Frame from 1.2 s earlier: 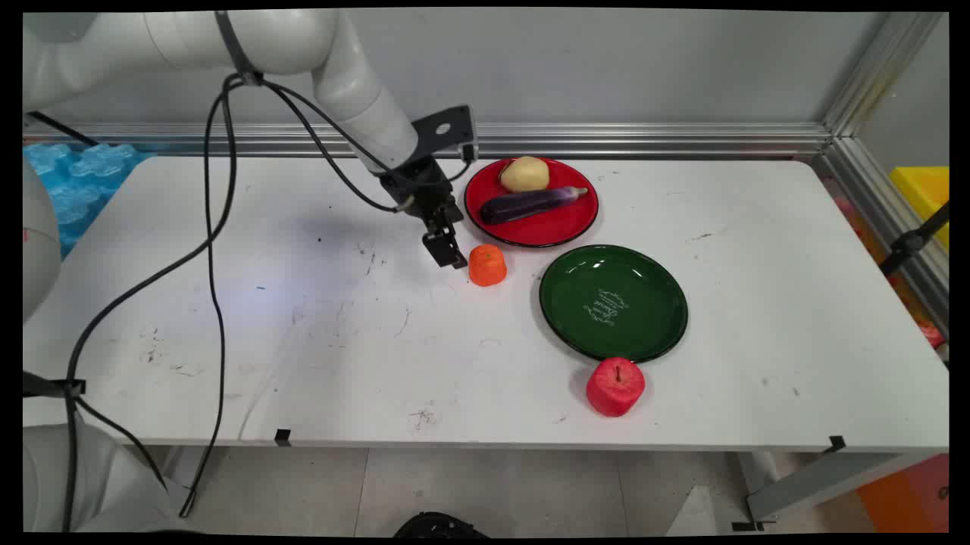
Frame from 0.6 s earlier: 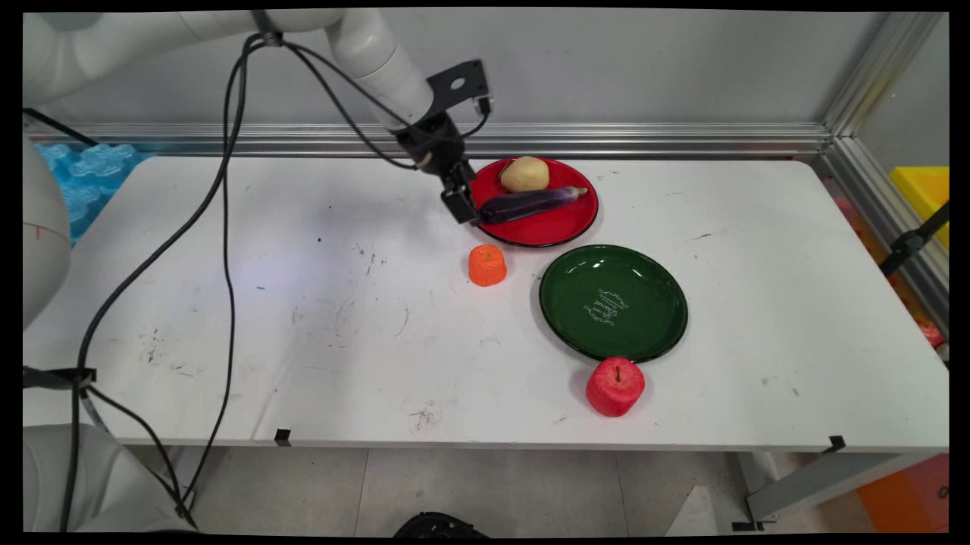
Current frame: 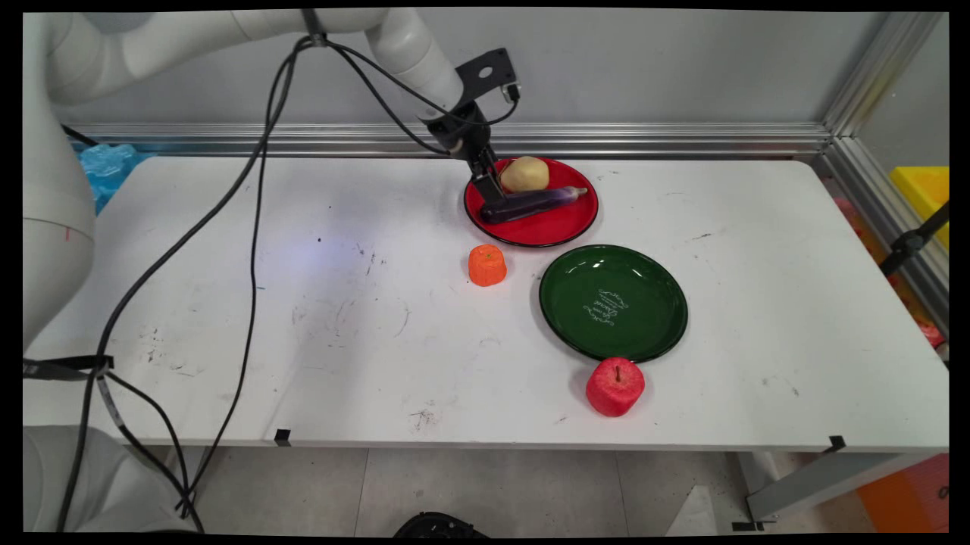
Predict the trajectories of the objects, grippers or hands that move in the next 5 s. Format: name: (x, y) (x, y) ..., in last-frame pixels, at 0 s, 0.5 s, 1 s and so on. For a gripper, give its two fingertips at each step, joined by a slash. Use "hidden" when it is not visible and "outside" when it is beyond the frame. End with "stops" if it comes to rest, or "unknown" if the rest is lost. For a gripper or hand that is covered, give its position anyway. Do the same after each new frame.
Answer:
purple eggplant: (529, 204) (529, 204) (529, 204) (531, 203) (535, 198) (531, 206) (505, 233) (478, 260) (468, 277) (471, 285) (474, 288)
black two-finger gripper: (499, 207)/(497, 192) (505, 217)/(501, 199) (508, 219)/(504, 199) (508, 215)/(505, 197) (510, 210)/(507, 192) (504, 217)/(502, 198) (476, 244)/(476, 224) (447, 270)/(450, 250) (438, 286)/(442, 266) (441, 295)/(446, 274) (444, 298)/(450, 277)

